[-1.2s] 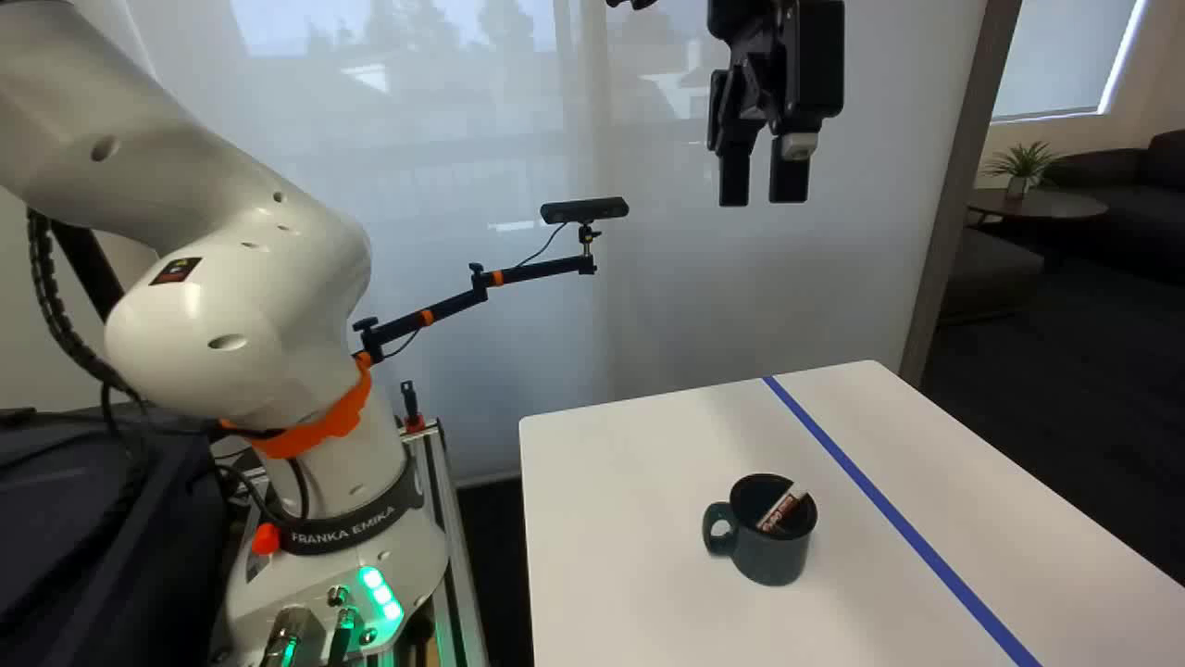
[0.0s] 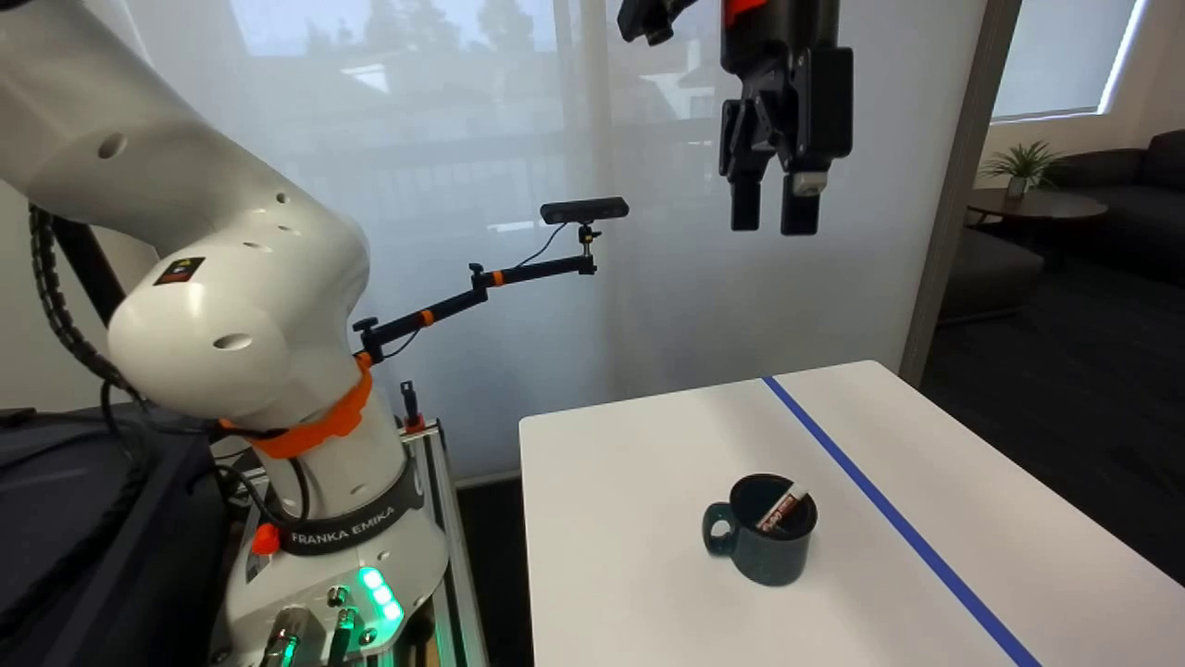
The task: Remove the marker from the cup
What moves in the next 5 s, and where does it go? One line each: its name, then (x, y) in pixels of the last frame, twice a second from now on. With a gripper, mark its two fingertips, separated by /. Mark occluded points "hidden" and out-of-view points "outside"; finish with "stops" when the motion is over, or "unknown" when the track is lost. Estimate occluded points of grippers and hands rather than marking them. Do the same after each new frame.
gripper: (801, 235)/(749, 233) (829, 331)/(786, 308) (819, 379)/(791, 348) (815, 408)/(785, 373) (785, 433)/(755, 393) (755, 469)/(726, 426) (776, 515)/(744, 465) (809, 528)/(768, 478) (815, 518)/(768, 473) (813, 515)/(763, 472) (808, 510)/(783, 488)

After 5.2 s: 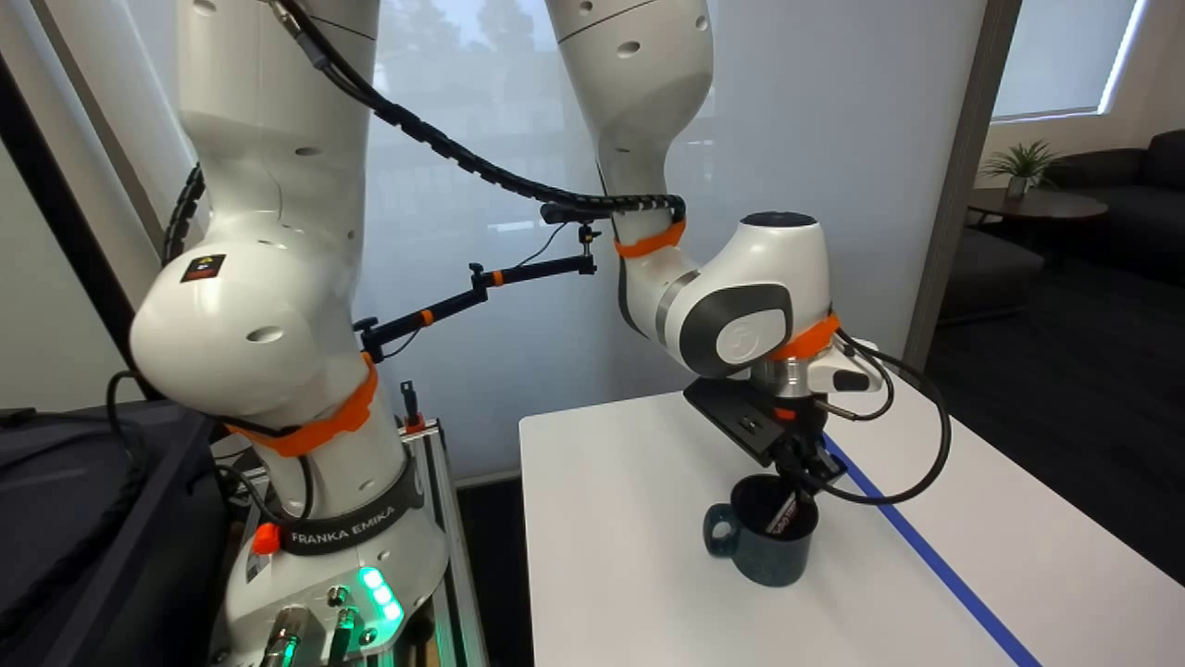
orange-capped Expo marker: (778, 519) (776, 516) (782, 493) (796, 436) (803, 383) (822, 411) (833, 458) (842, 488) (848, 504) stops
gripper: (803, 504)/(791, 493) (799, 500)/(788, 491) (810, 485)/(798, 476) (827, 413)/(817, 405) (837, 350)/(829, 345) (851, 387)/(842, 381) (864, 443)/(854, 435) (872, 479)/(862, 470) (896, 495)/(872, 475) (924, 448)/(881, 416) (872, 369)/(846, 351)

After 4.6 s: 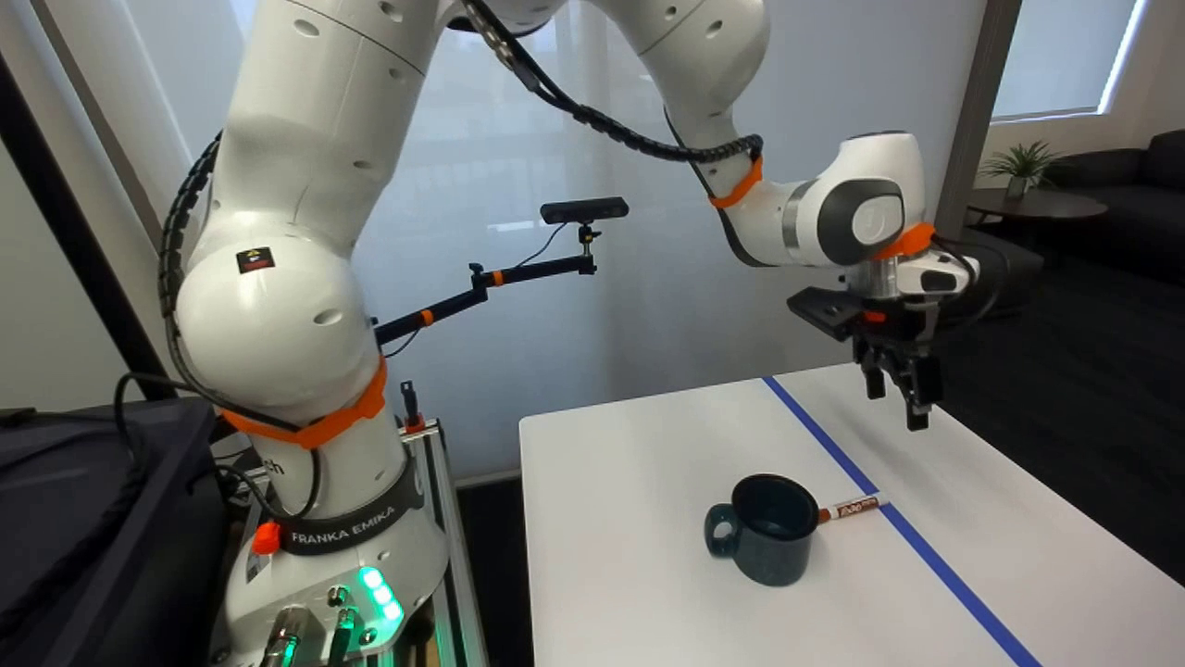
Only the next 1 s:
gripper: (920, 431)/(879, 402) (853, 352)/(831, 336) (779, 306)/(772, 292)

